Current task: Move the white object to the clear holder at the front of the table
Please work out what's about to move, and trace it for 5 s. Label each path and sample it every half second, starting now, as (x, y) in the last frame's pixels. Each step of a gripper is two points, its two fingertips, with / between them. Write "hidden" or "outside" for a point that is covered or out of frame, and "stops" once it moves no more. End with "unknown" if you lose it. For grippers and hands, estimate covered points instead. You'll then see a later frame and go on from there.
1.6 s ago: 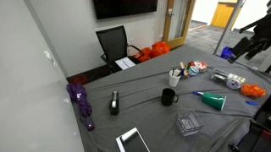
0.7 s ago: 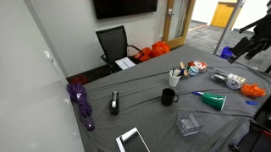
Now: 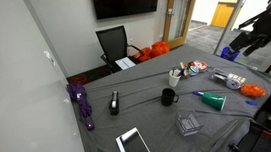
gripper: (244, 55)/(229, 56) (231, 49)/(216, 49) (217, 49)/(201, 47) (215, 48)/(199, 47) (217, 47)/(201, 45) (214, 44)/(199, 43) (213, 50)/(199, 51) (217, 51)/(205, 56) (219, 50)/(207, 55) (218, 52)/(209, 59) (217, 61)/(210, 68)

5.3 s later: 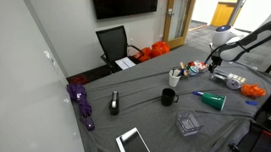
flat white rectangular object: (219, 76) (219, 76) (219, 76) (219, 76) (219, 76) (219, 76) (218, 74) (216, 74) (214, 73) (213, 74) (214, 79)
gripper: (218, 66)/(212, 73) (220, 70)/(214, 77) (220, 71)/(214, 79) (218, 74)/(215, 78) (217, 75)/(216, 76) (217, 72)/(217, 73) (218, 67)/(218, 67) (219, 65)/(219, 65) (218, 64)/(218, 65) (215, 67)/(215, 68) (217, 71)/(217, 71)

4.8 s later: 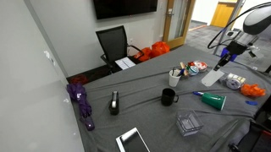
flat white rectangular object: (213, 77) (215, 81) (218, 85) (221, 90) (213, 96) (205, 103) (198, 110) (196, 113) (194, 116) stops
gripper: (215, 69)/(215, 70) (219, 72)/(219, 72) (219, 73)/(219, 73) (223, 79)/(224, 79) (215, 83)/(215, 83) (204, 92)/(204, 92) (199, 99)/(199, 99) (197, 102)/(197, 102) (197, 104)/(197, 104) (203, 102)/(205, 102) (219, 95)/(225, 98)

